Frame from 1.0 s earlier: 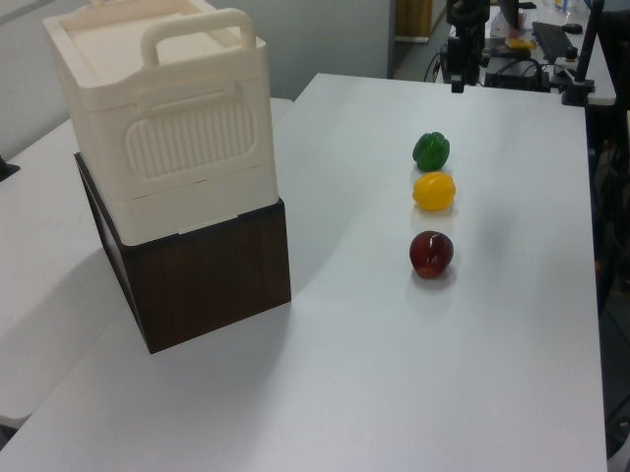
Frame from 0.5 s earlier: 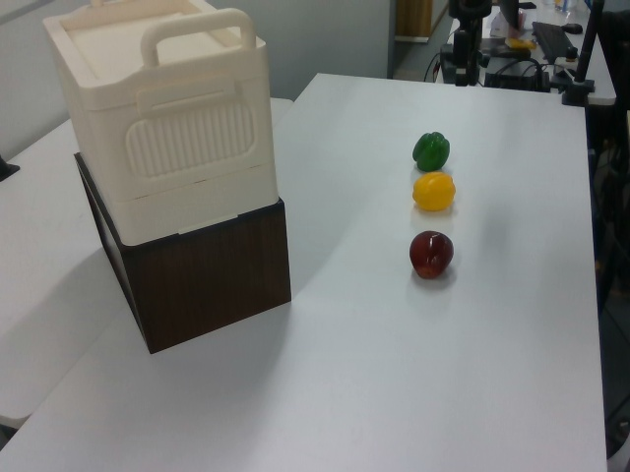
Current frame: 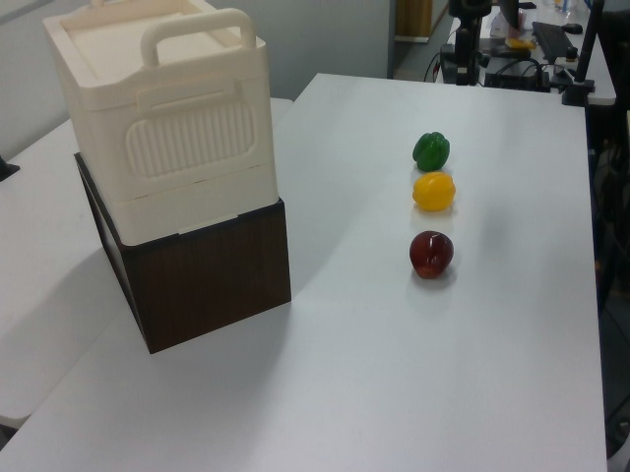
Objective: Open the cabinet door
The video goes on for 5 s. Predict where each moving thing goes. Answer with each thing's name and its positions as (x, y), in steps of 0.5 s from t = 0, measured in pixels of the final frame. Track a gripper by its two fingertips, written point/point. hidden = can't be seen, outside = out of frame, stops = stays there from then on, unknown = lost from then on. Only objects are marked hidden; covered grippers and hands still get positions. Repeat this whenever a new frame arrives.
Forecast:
cream cabinet door: hidden hidden hidden hidden hidden hidden hidden (261, 91) (282, 83) (288, 74) (289, 69)
gripper: (473, 71)/(465, 86) (443, 67)/(435, 78) (379, 74)/(374, 88) (324, 101)/(323, 115) (277, 100)/(276, 118) (263, 113)/(263, 118) (263, 113)/(263, 117) (293, 106)/(293, 110) (352, 85)/(352, 89) (403, 67)/(397, 75) (469, 59)/(453, 78)

